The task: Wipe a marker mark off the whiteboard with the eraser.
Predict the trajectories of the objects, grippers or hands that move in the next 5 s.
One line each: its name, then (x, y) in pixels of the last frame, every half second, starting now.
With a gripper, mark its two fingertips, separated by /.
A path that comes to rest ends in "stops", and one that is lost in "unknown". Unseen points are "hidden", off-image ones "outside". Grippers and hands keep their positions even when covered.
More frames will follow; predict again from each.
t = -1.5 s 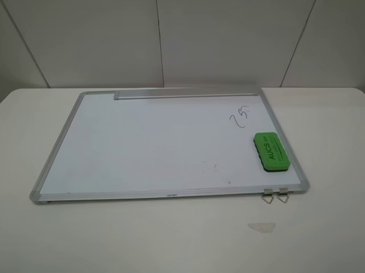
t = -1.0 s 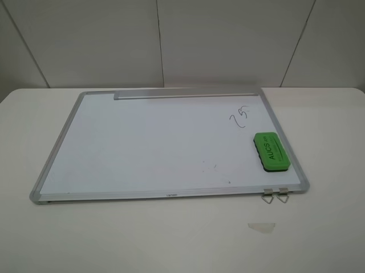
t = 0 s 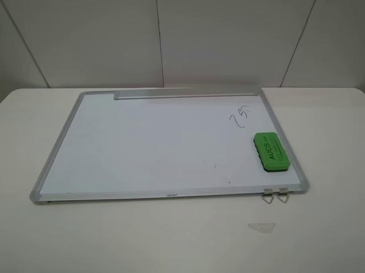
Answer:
green whiteboard eraser: (271, 152) (271, 152) (271, 152) (271, 152) (271, 152) (271, 152) (271, 152) (272, 152) (274, 154) (267, 103) (250, 109)
black robot gripper: outside outside outside (284, 107)/(331, 110) (269, 127)/(308, 123) (261, 142)/(296, 136) (256, 153)/(288, 146) (255, 156)/(285, 150) (259, 158)/(285, 150) (252, 107)/(278, 102) (238, 111)/(261, 107)

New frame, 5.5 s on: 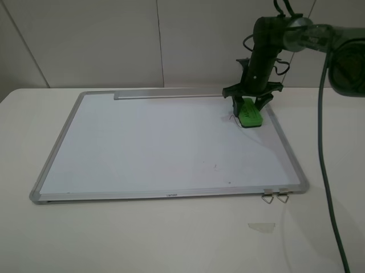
green whiteboard eraser: (248, 113) (225, 115) (228, 114) (255, 107) (252, 107) (250, 106) (242, 108) (228, 110) (222, 114) (236, 120) (246, 126)
black robot gripper: (236, 117)/(258, 111) (214, 118)/(235, 112) (216, 118)/(237, 111) (243, 110)/(265, 106) (241, 110)/(262, 106) (239, 109)/(260, 105) (230, 111)/(251, 106) (216, 114)/(237, 108) (210, 118)/(231, 112) (223, 124)/(245, 117) (234, 130)/(257, 124)

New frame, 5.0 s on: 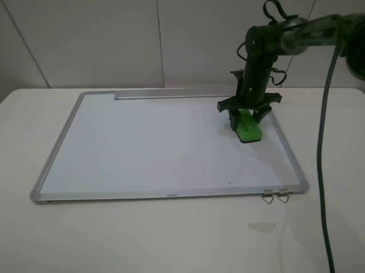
green whiteboard eraser: (246, 126) (253, 130) (251, 132) (261, 131) (272, 141) (274, 151) stops
black robot gripper: (234, 130)/(257, 124) (240, 134)/(263, 127) (238, 136)/(261, 129) (247, 135)/(272, 127) (257, 145)/(283, 139) (255, 146)/(288, 142) (279, 131)/(322, 128) (364, 157)/(364, 154) outside outside outside

